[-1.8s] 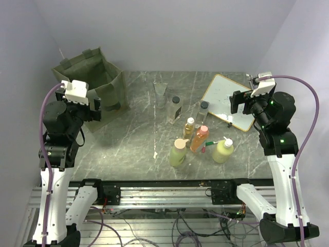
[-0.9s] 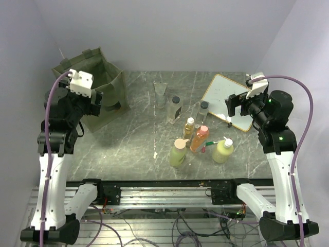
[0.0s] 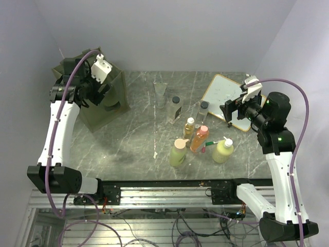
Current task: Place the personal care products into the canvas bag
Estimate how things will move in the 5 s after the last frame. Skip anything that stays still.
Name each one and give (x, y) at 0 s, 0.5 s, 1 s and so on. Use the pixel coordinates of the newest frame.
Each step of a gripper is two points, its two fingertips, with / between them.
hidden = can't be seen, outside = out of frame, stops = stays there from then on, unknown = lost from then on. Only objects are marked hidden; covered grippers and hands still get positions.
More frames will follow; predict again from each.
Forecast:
olive green canvas bag: (94, 89) (100, 92) (106, 96) (112, 100) (114, 101) (115, 103) (117, 105) (119, 108) (120, 111) (121, 114) (122, 116)
robot's left gripper: (84, 84)/(100, 96) (87, 93)/(96, 100) (98, 102)/(98, 102) (118, 107)/(118, 107) (114, 106)/(123, 112) (117, 112)/(120, 115) (126, 116)/(128, 119) (133, 116)/(135, 118) (139, 117)/(139, 118) (142, 116)/(143, 117) (140, 101)/(147, 118)
robot's right gripper: (221, 105)/(240, 95) (219, 109)/(238, 98) (218, 110)/(236, 99) (214, 113)/(230, 101) (211, 118)/(225, 104) (210, 119)/(223, 105) (209, 122)/(221, 107) (208, 125)/(220, 110) (207, 125)/(219, 111) (207, 125)/(219, 111) (211, 122)/(225, 109)

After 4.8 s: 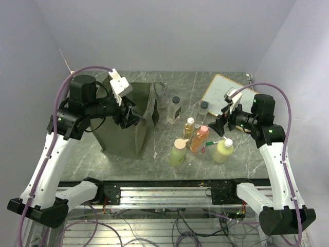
green bottle with beige pump cap: (178, 153) (178, 153) (178, 153) (178, 153) (177, 153) (175, 152) (172, 152) (170, 147) (166, 136) (159, 121) (148, 104)
robot's left gripper: (136, 105)/(143, 118) (160, 109)/(164, 127) (178, 129)/(182, 148) (180, 136)/(184, 153) (181, 141)/(183, 151) (179, 143)/(181, 153) (177, 142)/(178, 152) (173, 141)/(173, 152) (173, 124)/(172, 136) (167, 102)/(170, 115) (151, 80)/(159, 91)
robot's right gripper: (209, 124)/(221, 110) (220, 115)/(236, 106) (224, 114)/(241, 106) (224, 114)/(241, 107) (223, 116)/(240, 108) (223, 115)/(240, 107) (223, 115)/(239, 108) stops

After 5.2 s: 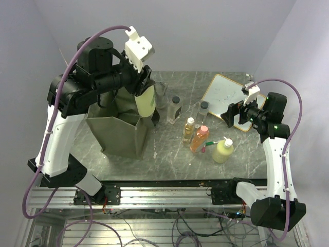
green bottle with beige pump cap: (145, 97) (139, 101) (134, 105) (135, 109) (136, 113) (136, 116) (137, 119) stops
robot's left gripper: (146, 71)/(155, 81) (129, 60)/(140, 68) (131, 82)/(139, 88) (134, 90)/(141, 97) (136, 96)/(143, 103) (140, 98)/(146, 104) (142, 103)/(147, 109) (143, 103)/(149, 110) (139, 96)/(148, 107) (126, 87)/(140, 99) (116, 80)/(132, 92)
robot's right gripper: (221, 115)/(237, 107) (221, 115)/(236, 107) (220, 115)/(236, 106) (220, 116)/(235, 107) (220, 116)/(235, 107) (220, 116)/(235, 107) (220, 116)/(235, 107) (220, 116)/(235, 107) (220, 116)/(235, 108) (221, 118)/(236, 109) (209, 129)/(219, 115)

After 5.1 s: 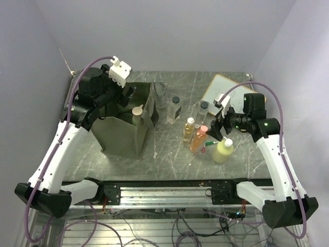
orange bottle with pink cap: (199, 139) (199, 139) (199, 139) (199, 140) (197, 144) (186, 152) (170, 155) stops
robot's left gripper: (115, 79)/(132, 92) (110, 81)/(127, 94) (110, 81)/(127, 94) (110, 81)/(127, 94) (107, 83)/(124, 96) (105, 85)/(121, 99) (107, 83)/(124, 97) (115, 85)/(130, 101) (123, 84)/(135, 102) (158, 106)/(161, 127) (170, 132)/(167, 151)
robot's right gripper: (206, 132)/(215, 117) (200, 134)/(206, 122) (199, 135)/(203, 127) (199, 132)/(201, 128) (199, 137)/(200, 132) (185, 145)/(185, 139) (169, 149)/(167, 143) (168, 150)/(166, 140) (171, 149)/(169, 130) (202, 118)/(209, 102) (204, 121)/(212, 107)

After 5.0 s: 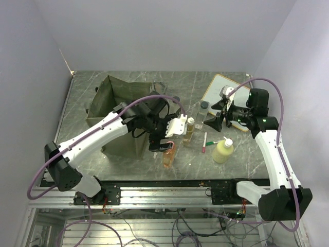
orange bottle with pink cap: (169, 154) (169, 154) (169, 154) (169, 154) (168, 154) (167, 153) (167, 149) (166, 144) (164, 143) (165, 138) (162, 130)
robot's left gripper: (170, 133)/(167, 152) (173, 141)/(170, 156) (174, 143)/(171, 153) (174, 145)/(172, 151) (172, 145)/(171, 151) (171, 144)/(170, 150) (170, 138)/(170, 144) (169, 133)/(169, 139) (168, 132)/(168, 139) (169, 126)/(169, 133) (166, 114)/(167, 121)
robot's right gripper: (204, 121)/(211, 107) (206, 125)/(212, 111) stops

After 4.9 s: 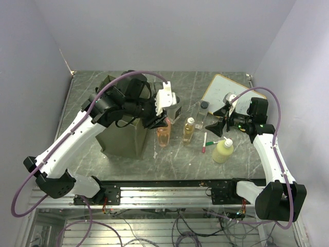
orange bottle with pink cap: (163, 132) (158, 123) (153, 106) (136, 88) (124, 87) (121, 100) (122, 105) (125, 107) (126, 113) stops
robot's left gripper: (167, 118)/(168, 125) (162, 107)/(164, 114) (157, 87)/(160, 94) (142, 62)/(148, 68) (119, 59)/(126, 63) (117, 80)/(124, 83) (116, 87)/(122, 89) (120, 87)/(126, 89) (123, 96)/(129, 97) (127, 96)/(133, 97) (136, 94)/(136, 94)

